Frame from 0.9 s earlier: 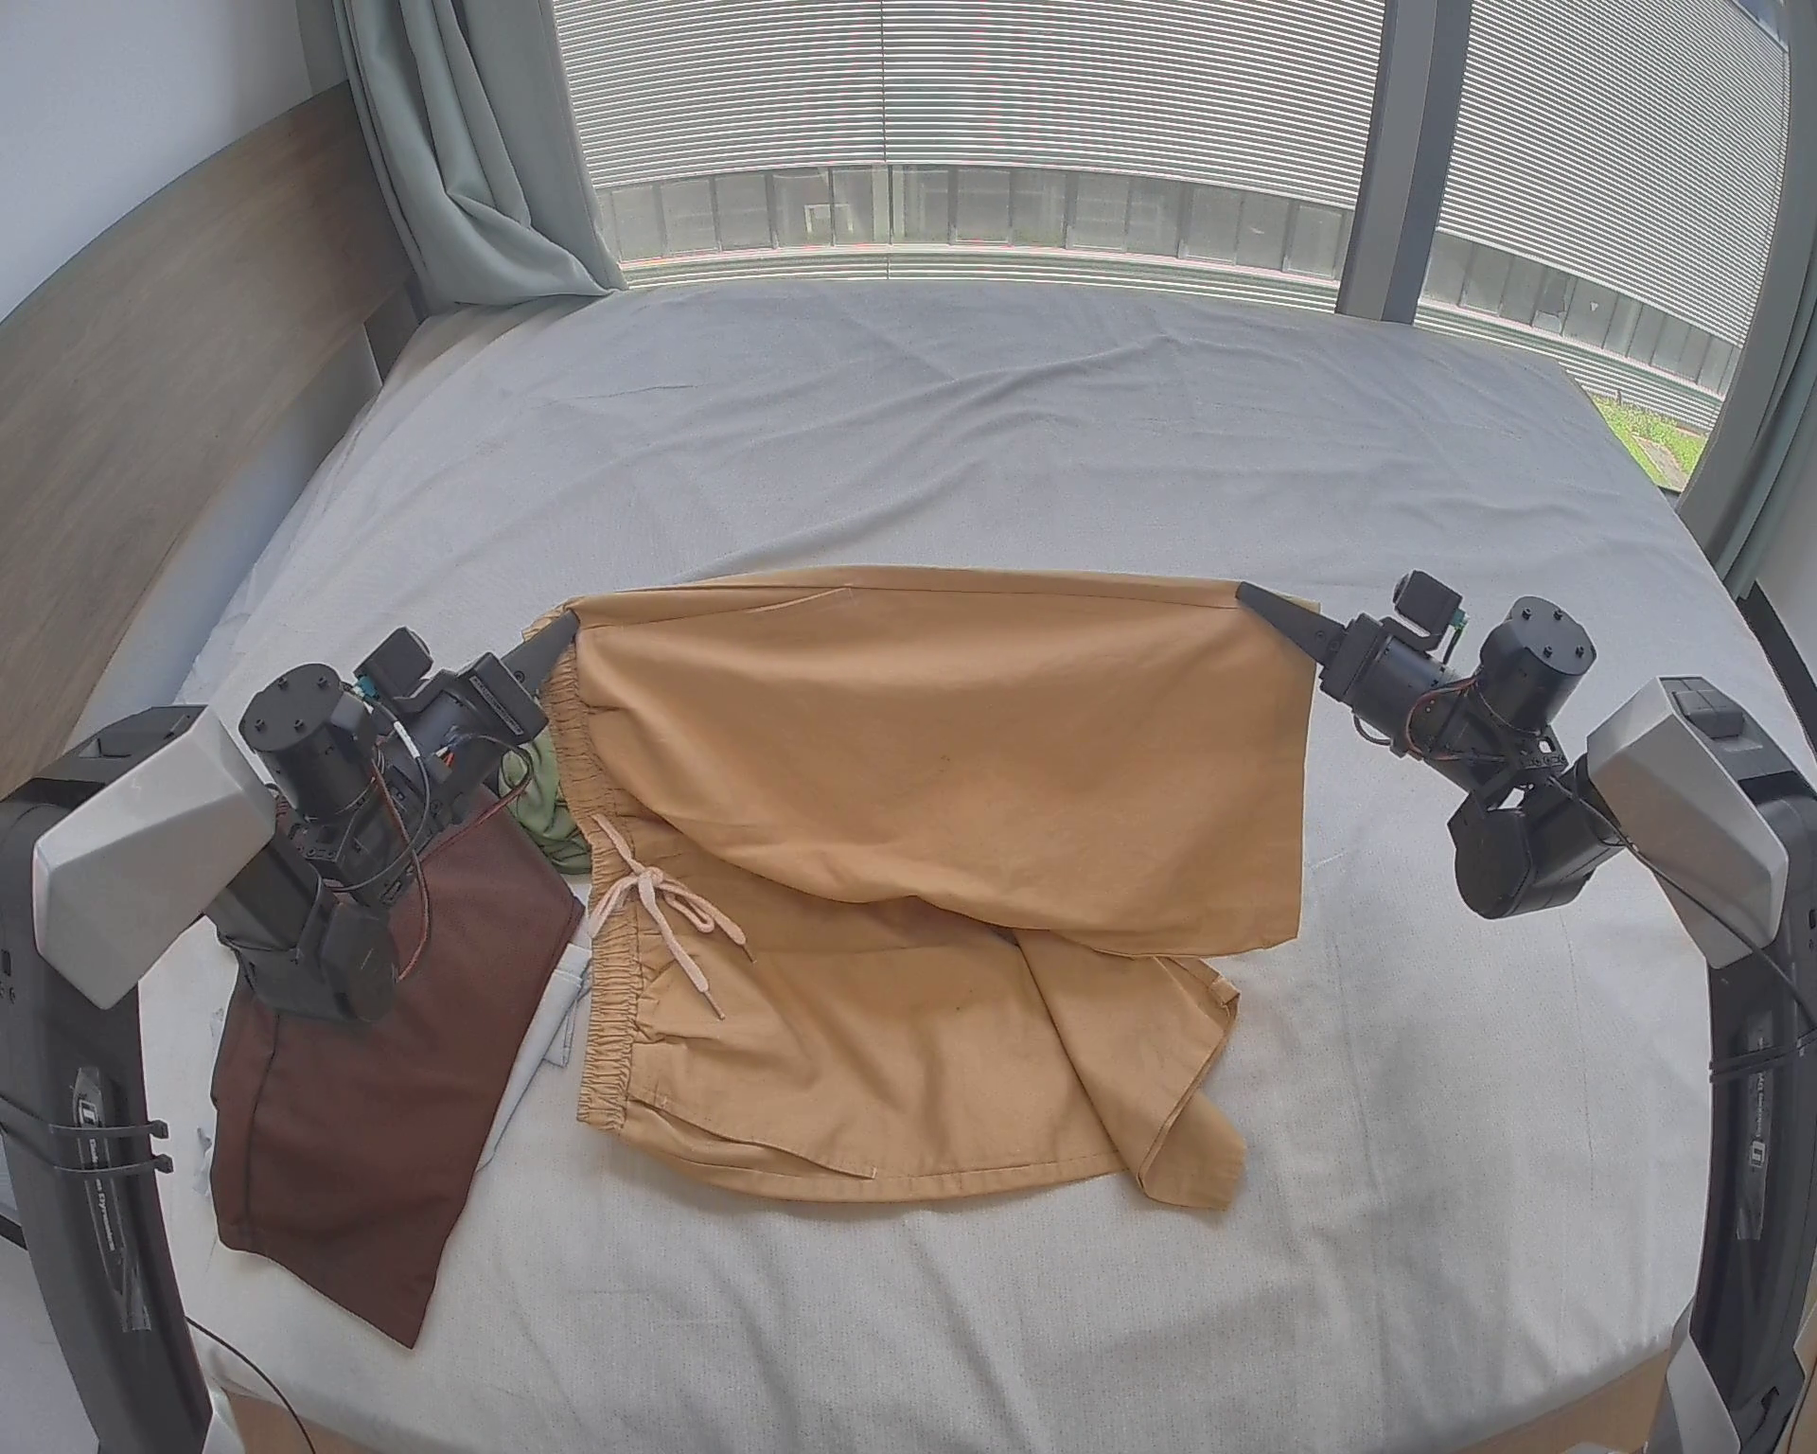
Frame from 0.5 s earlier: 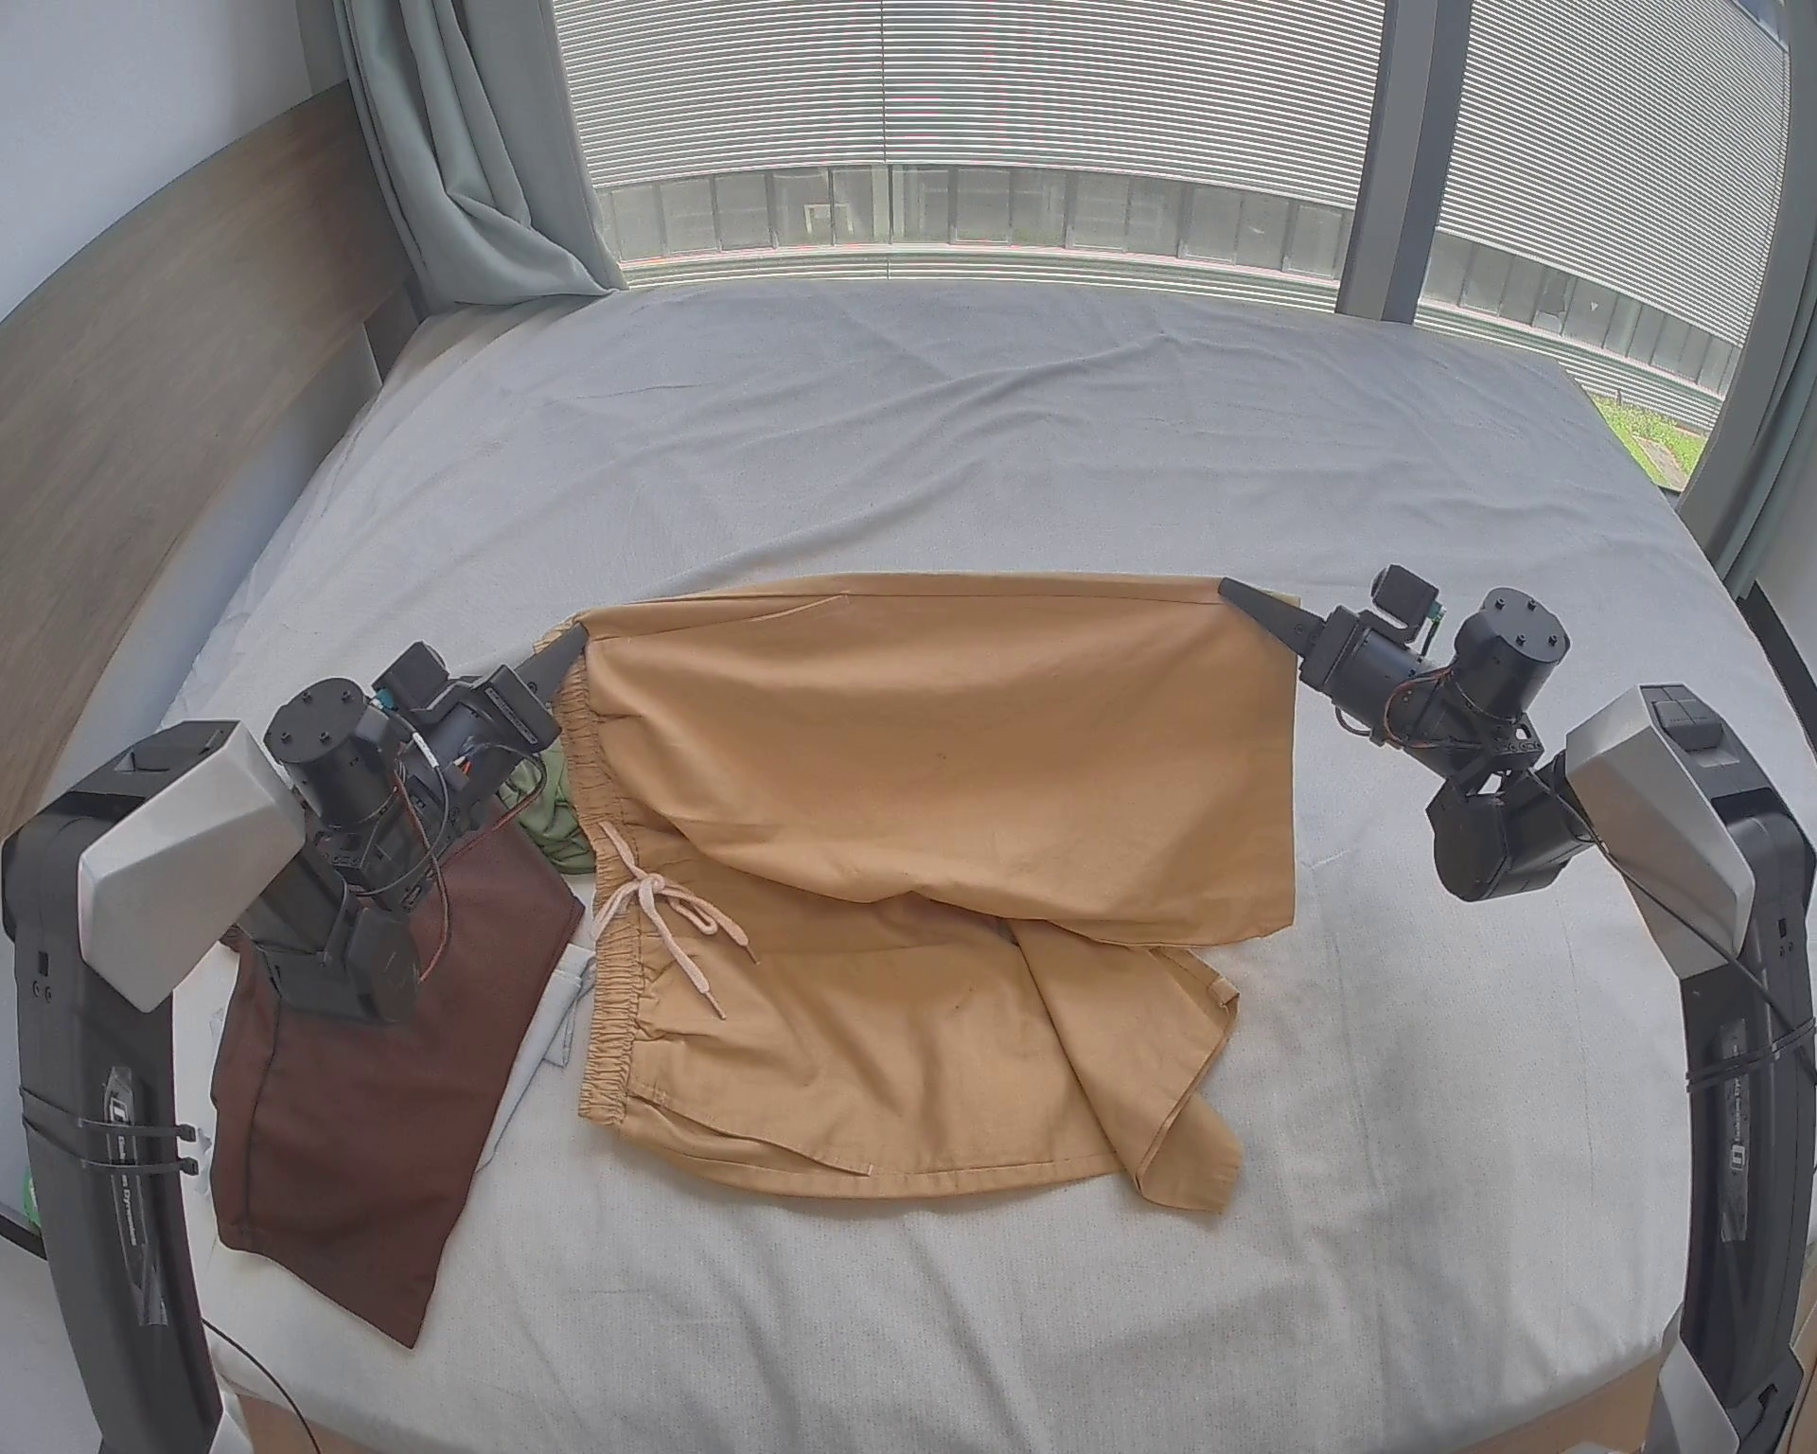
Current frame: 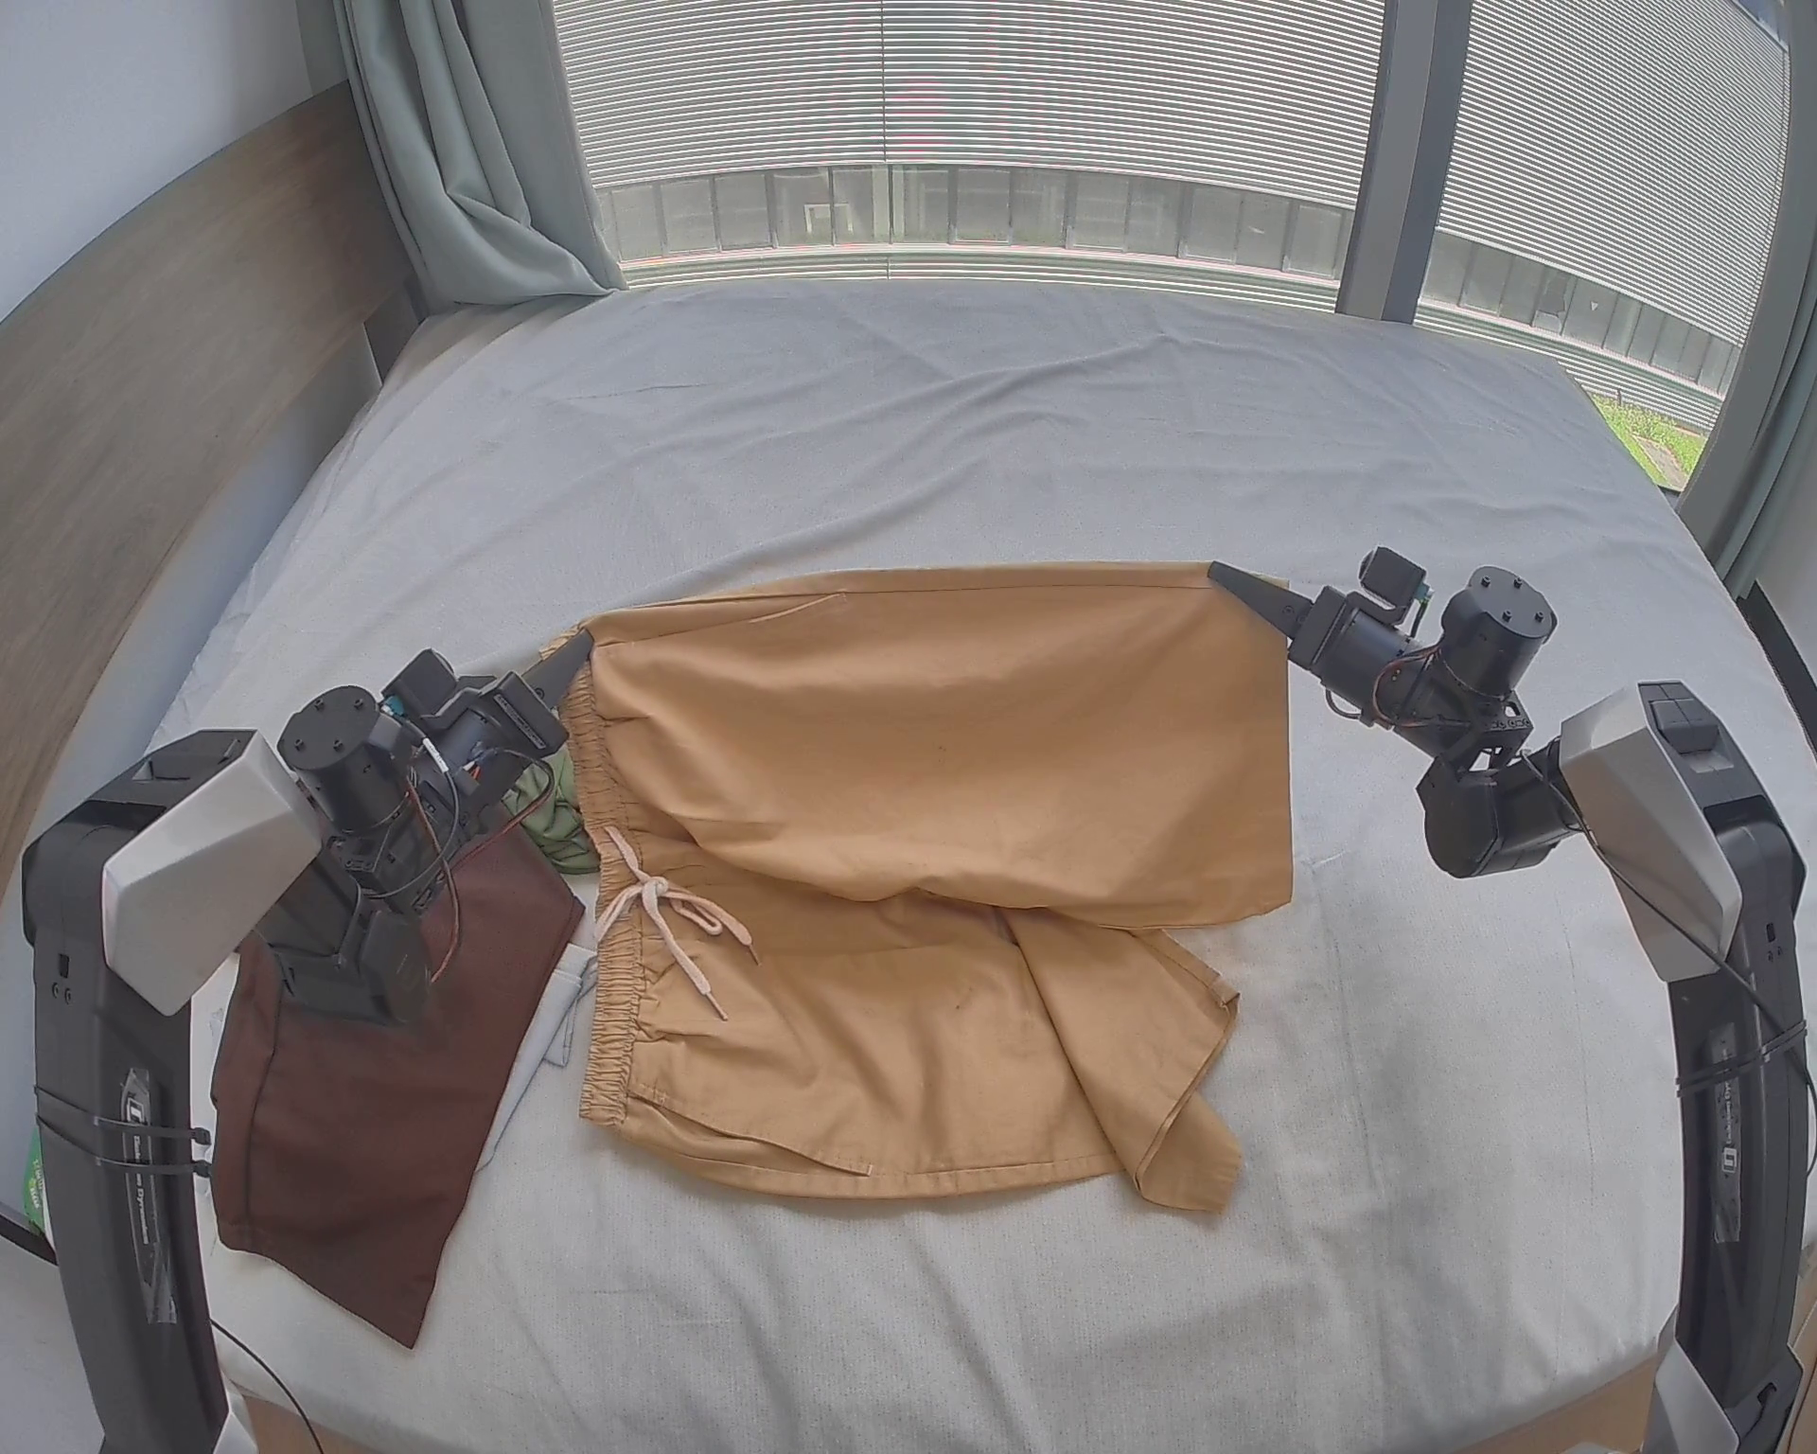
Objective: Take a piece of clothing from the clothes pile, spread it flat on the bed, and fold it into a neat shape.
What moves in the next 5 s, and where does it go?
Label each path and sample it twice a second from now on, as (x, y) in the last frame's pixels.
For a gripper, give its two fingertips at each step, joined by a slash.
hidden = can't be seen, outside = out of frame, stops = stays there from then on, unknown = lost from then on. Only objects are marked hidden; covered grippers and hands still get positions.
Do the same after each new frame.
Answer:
tan drawstring shorts: (926, 863) (906, 912) stops
robot's left gripper: (582, 646)/(586, 644) (573, 681)/(630, 641) (571, 737)/(629, 694) (549, 749)/(609, 702) (524, 764)/(590, 723) (475, 761)/(533, 728) (449, 800)/(516, 808) (464, 861)/(531, 882) (481, 906)/(548, 927) (496, 942)/(567, 969) (512, 980)/(583, 1008)
robot's right gripper: (1217, 568)/(1218, 569) (1203, 550)/(1230, 569) (1201, 630)/(1231, 649) (1231, 685)/(1259, 700) (1234, 746)/(1274, 753) (1224, 763)/(1269, 764) (1234, 750)/(1280, 751) (1230, 766)/(1275, 767) (1221, 798)/(1268, 798) (1214, 822)/(1262, 821) (1197, 867)/(1247, 866)

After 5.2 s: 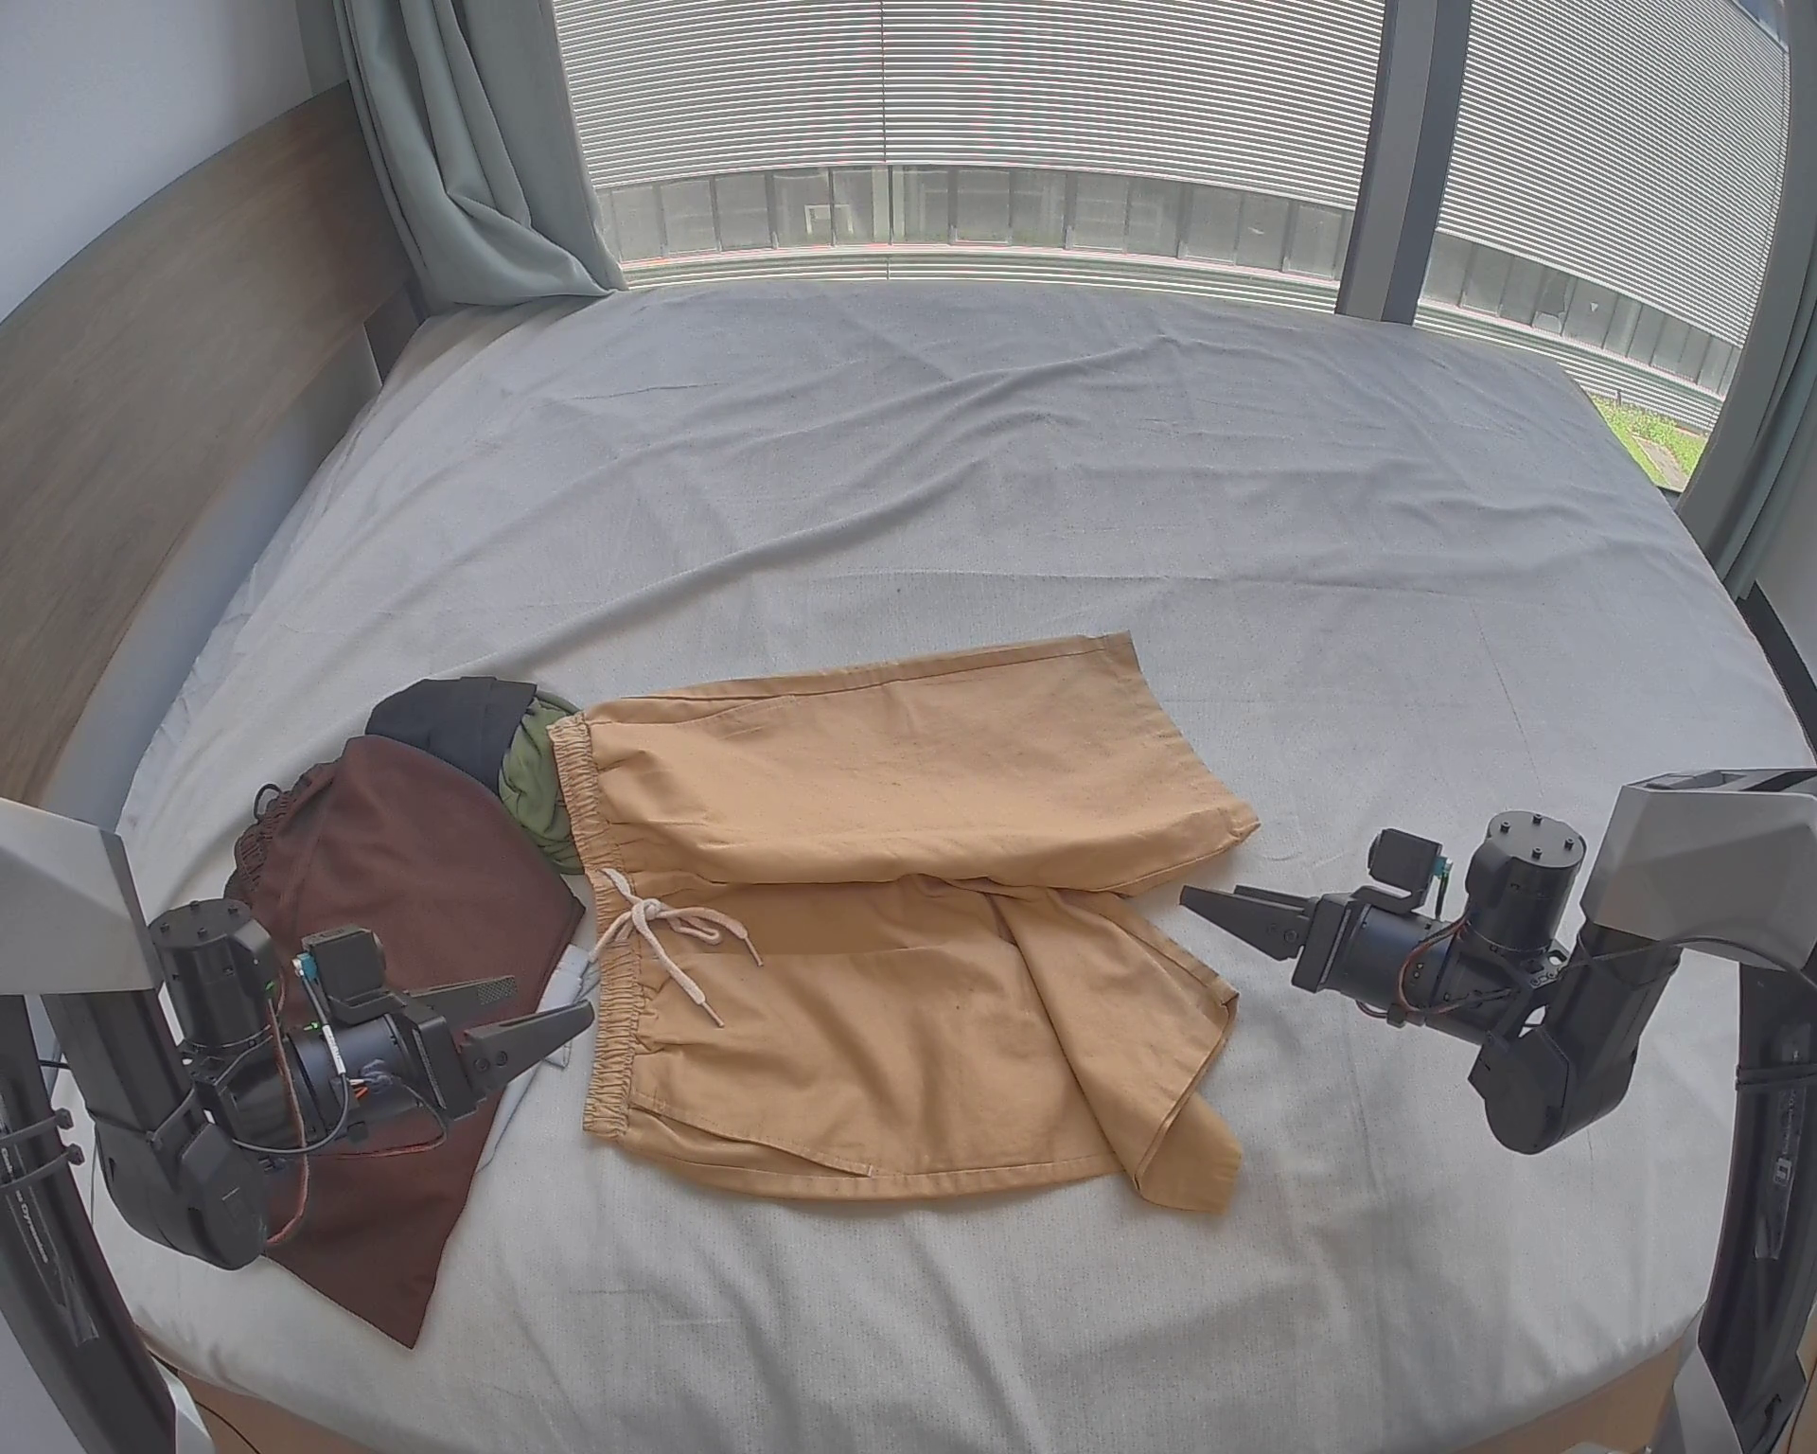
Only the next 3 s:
robot's right gripper: (1188, 888)/(1239, 887) (1186, 945)/(1241, 941) (1181, 988)/(1237, 983) (1174, 997)/(1230, 992) (1197, 996)/(1200, 996) (1234, 927)/(1237, 927) (1250, 849)/(1254, 849)

